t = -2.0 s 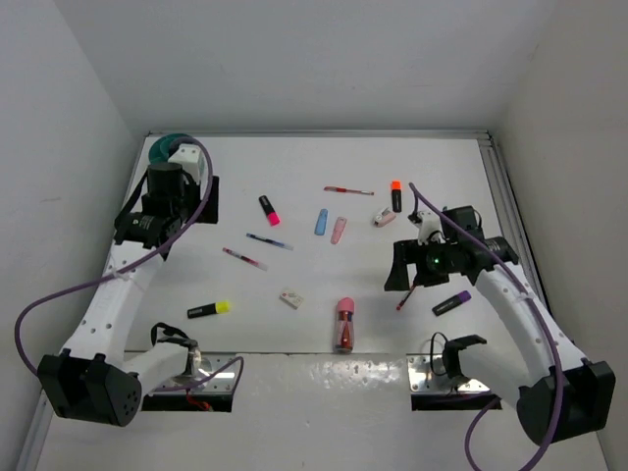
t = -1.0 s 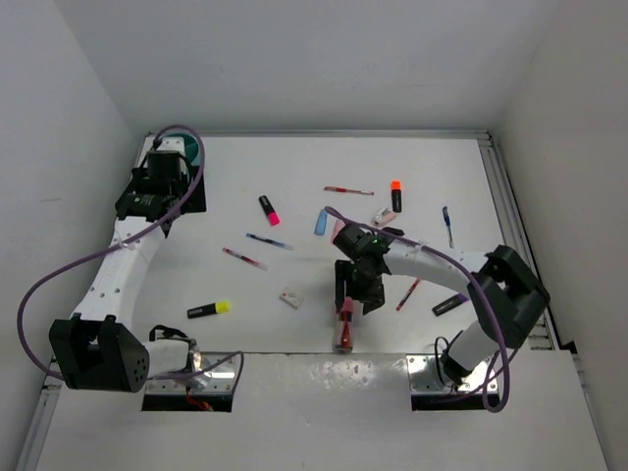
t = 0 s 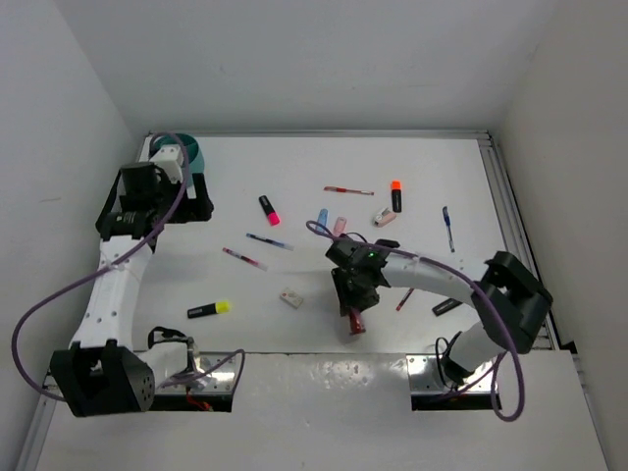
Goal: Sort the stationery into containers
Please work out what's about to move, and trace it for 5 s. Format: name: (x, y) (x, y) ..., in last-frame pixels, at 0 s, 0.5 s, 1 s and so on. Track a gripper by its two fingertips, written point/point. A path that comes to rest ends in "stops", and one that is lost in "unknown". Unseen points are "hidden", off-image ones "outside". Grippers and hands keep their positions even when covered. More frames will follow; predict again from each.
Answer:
pink-capped clear tube: (352, 308) (318, 272) (294, 271) (293, 275) (294, 274) (295, 272) (294, 270) (293, 267) (293, 264) (241, 209) (172, 136)
robot's left gripper: (178, 204)/(211, 204) (234, 194)/(246, 206) (275, 227)/(277, 242) (276, 237)/(277, 249) (279, 239)/(278, 251) (281, 248)/(280, 258) (282, 244)/(283, 255) (282, 246)/(282, 251) (283, 246)/(283, 248) (240, 174)/(242, 176) (160, 115)/(162, 115)
robot's right gripper: (345, 312)/(357, 309) (311, 279)/(316, 268) (289, 276)/(292, 262) (291, 283)/(292, 268) (291, 282)/(293, 268) (292, 279)/(295, 266) (291, 277)/(294, 264) (292, 276)/(295, 263) (291, 276)/(295, 262) (305, 244)/(325, 217) (342, 226)/(366, 208)

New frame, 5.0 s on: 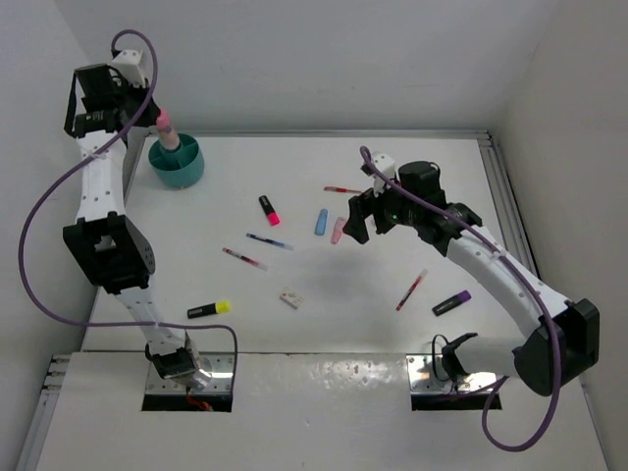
pink-capped clear tube: (166, 130) (165, 121) (167, 134) (172, 149) stops
yellow highlighter: (209, 309) (209, 309) (209, 309) (209, 309) (209, 309) (209, 309) (209, 310) (208, 310) (210, 306) (220, 270) (224, 201)
robot's left gripper: (155, 109)/(157, 109) (152, 103)/(154, 103) (156, 118)/(158, 118) (144, 117)/(167, 118) (178, 142)/(191, 154) (224, 266)/(225, 282) (219, 292)/(219, 313) (224, 292)/(225, 309) (223, 295)/(224, 304) (245, 261)/(247, 269) (232, 172)/(238, 179)
robot's right gripper: (344, 227)/(369, 210) (352, 229)/(377, 214) (350, 229)/(374, 215) (350, 229)/(373, 216) (356, 245)/(371, 236) (376, 267)/(388, 260) stops

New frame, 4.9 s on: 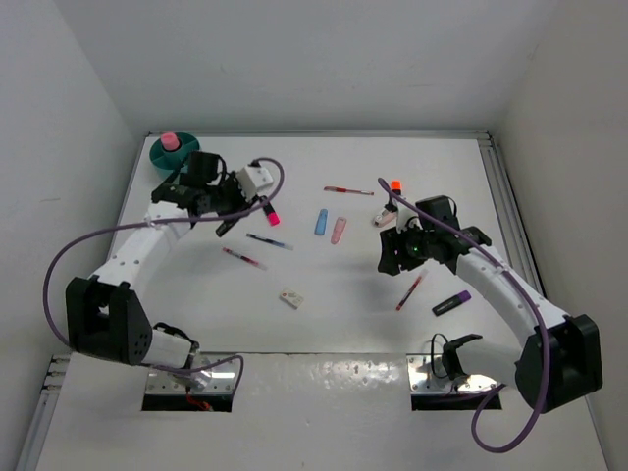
yellow highlighter: (233, 219) (199, 149) (196, 142) (194, 146) (193, 153) stops
pink highlighter: (269, 210) (269, 210) (269, 210) (269, 210) (269, 210) (269, 210) hidden hidden hidden hidden (202, 120)
robot's left gripper: (243, 203)/(248, 211) (199, 130)/(207, 134) (191, 115)/(199, 118) (181, 116)/(190, 118) (199, 117)/(215, 129) (274, 195)/(268, 210) (282, 208)/(269, 222) (282, 217)/(270, 227) (280, 212)/(274, 217) (246, 122)/(251, 129) (200, 114)/(208, 118)
robot's right gripper: (379, 267)/(393, 261) (377, 263)/(391, 257) (374, 257)/(388, 252) (372, 251)/(386, 246) (372, 250)/(386, 244) (373, 250)/(386, 244) (376, 251)/(390, 246) (380, 254)/(393, 249) (382, 253)/(395, 248) (394, 235)/(416, 232) (410, 225)/(437, 226)

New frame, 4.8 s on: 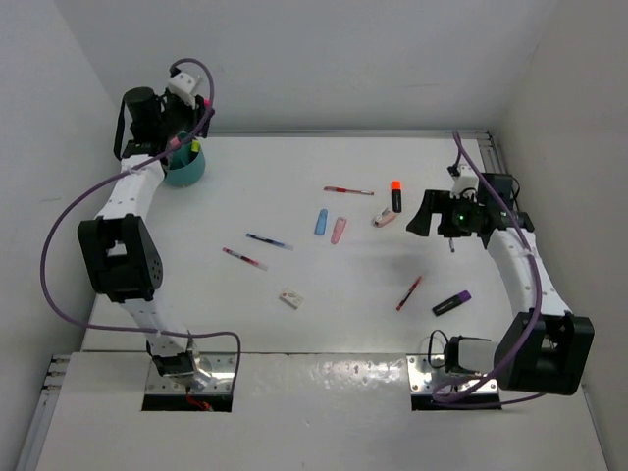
pink highlighter: (206, 118) (198, 123) (191, 129) (191, 143) (192, 154) hidden hidden hidden hidden (193, 151) hidden
orange highlighter: (396, 196) (396, 196) (396, 196) (396, 196) (396, 196) (396, 196) (396, 196) (399, 195) (372, 190) (339, 183) (319, 187)
robot's left gripper: (205, 104)/(213, 109) (193, 120)/(200, 123) (184, 113)/(192, 115) (182, 124)/(197, 128) (184, 121)/(205, 128) (201, 124)/(221, 134) (205, 130)/(224, 140) (206, 136)/(225, 145) (203, 131)/(221, 136) (249, 148)/(256, 151) (280, 159)/(283, 163)
robot's right gripper: (408, 226)/(435, 227) (410, 222)/(437, 225) (408, 223)/(435, 226) (407, 208)/(433, 211) (409, 177)/(427, 179) (391, 189)/(408, 189) (393, 198)/(410, 198) (400, 199)/(406, 198) (407, 197)/(413, 197) (345, 177)/(349, 175) (311, 195)/(315, 193)

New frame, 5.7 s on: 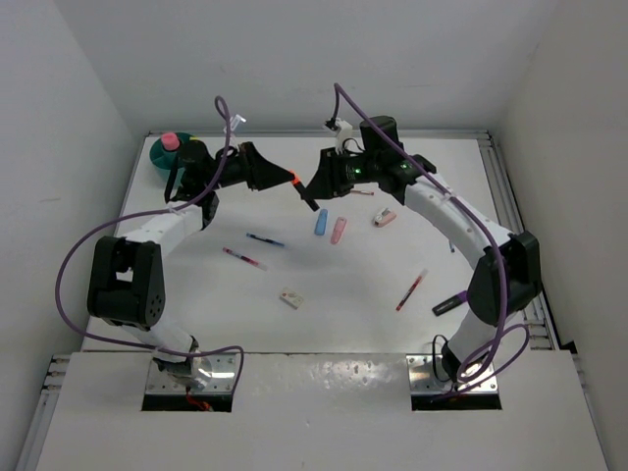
orange highlighter: (305, 191) (298, 185) (272, 162) (210, 119) (189, 119) (189, 121) (189, 123) (189, 136) (189, 140) hidden hidden
robot's left gripper: (290, 173)/(293, 175) (291, 169)/(292, 170) (267, 136)/(270, 138) (186, 101)/(195, 103) (181, 114)/(189, 116) (178, 116)/(187, 119) (180, 118)/(188, 120) (174, 116)/(202, 123) (189, 82)/(220, 97) (195, 119)/(222, 130) (190, 117)/(217, 125)
robot's right gripper: (303, 195)/(307, 193) (300, 193)/(303, 192) (305, 186)/(320, 184) (359, 196)/(376, 196) (381, 200)/(398, 200) (381, 201)/(398, 202) (381, 204)/(398, 204) (384, 209)/(401, 209) (443, 242)/(461, 244) (437, 298)/(456, 309) (444, 299)/(453, 305)

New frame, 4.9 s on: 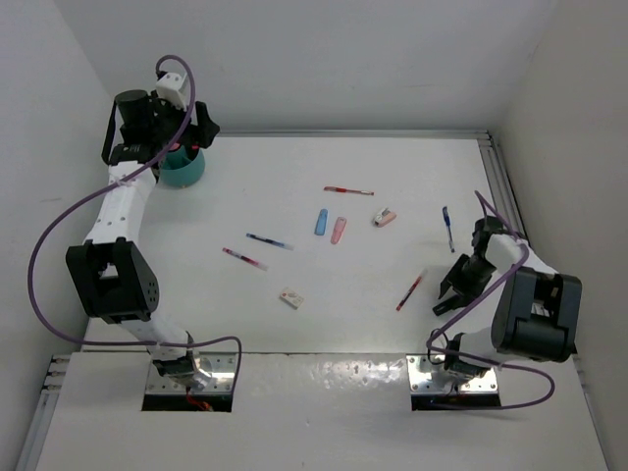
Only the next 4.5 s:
purple highlighter: (451, 303) (451, 301) (389, 238) (338, 209) (319, 207) (308, 195) (285, 174) (241, 151) (186, 126) (183, 138)
robot's left gripper: (190, 118)/(216, 126) (189, 117)/(216, 125) (215, 141)/(230, 146) (294, 186)/(299, 193) (302, 184)/(307, 188) (310, 187)/(315, 191) (305, 182)/(307, 184) (186, 118)/(191, 118) (174, 127)/(180, 127) (178, 130)/(183, 131)
robot's right gripper: (441, 299)/(452, 306) (447, 304)/(451, 306) (411, 235)/(416, 235) (328, 217)/(332, 213) (321, 211)/(325, 206) (317, 207)/(321, 203) (311, 211)/(327, 198) (351, 191)/(376, 183) (359, 197)/(383, 192) (359, 197)/(382, 193)

